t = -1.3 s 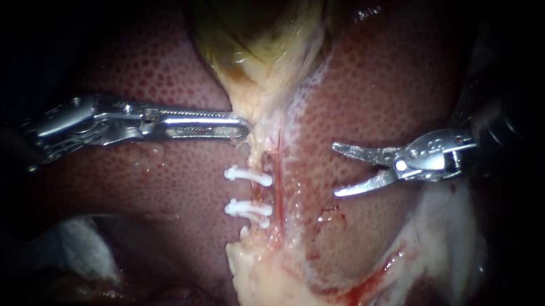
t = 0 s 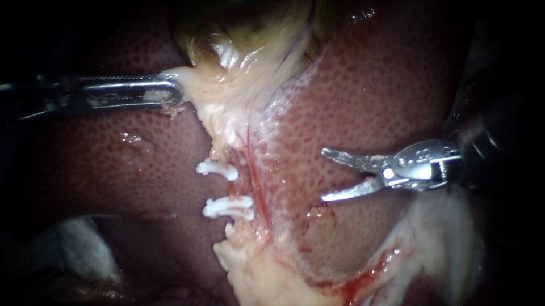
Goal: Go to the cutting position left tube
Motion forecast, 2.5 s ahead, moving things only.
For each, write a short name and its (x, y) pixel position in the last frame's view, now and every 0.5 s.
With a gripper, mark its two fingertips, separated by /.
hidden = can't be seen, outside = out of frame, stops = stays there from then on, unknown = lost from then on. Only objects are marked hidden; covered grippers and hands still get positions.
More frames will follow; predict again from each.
pale clipped duct: (229, 184) (231, 186) (233, 188) (235, 190) stops
white surgical clip: (217, 168) (220, 171) (222, 174) (225, 175) stops
left gripper: (181, 88)/(182, 94) (184, 95)/(186, 100) (188, 102)/(189, 107) (192, 107)/(193, 112) (197, 109)/(198, 114) (202, 111)/(203, 116)
right gripper: (322, 151)/(321, 198) (288, 164)/(285, 206) (254, 177)/(248, 213) (229, 185)/(223, 218) (218, 185)/(215, 220) (208, 186)/(207, 222)

